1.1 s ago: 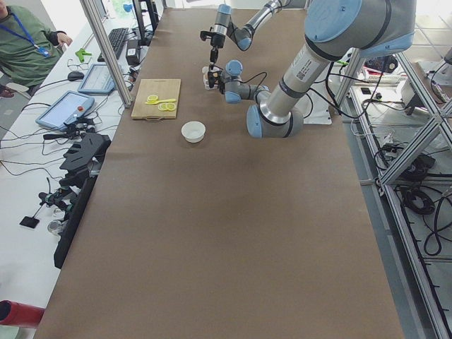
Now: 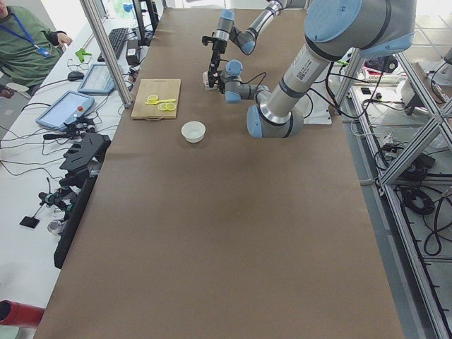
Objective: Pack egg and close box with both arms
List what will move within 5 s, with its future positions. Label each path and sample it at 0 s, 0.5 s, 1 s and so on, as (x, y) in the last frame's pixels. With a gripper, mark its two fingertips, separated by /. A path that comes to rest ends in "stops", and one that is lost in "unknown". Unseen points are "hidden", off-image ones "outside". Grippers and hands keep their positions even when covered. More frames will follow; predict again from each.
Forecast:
robot's left gripper: (219, 87)/(219, 87) (216, 86)/(216, 86) (209, 102)/(209, 96) (200, 110)/(201, 93) (196, 135)/(201, 118) (182, 177)/(193, 160) (178, 215)/(191, 194) (189, 236)/(200, 213) (197, 243)/(207, 220) (201, 237)/(211, 214) (205, 240)/(215, 217)
robot's right gripper: (212, 74)/(214, 76) (211, 68)/(213, 70) (208, 58)/(212, 60) (204, 44)/(208, 45) (211, 32)/(213, 30) (221, 16)/(221, 11) (236, 6)/outside (244, 6)/(242, 0) (242, 5)/outside stops

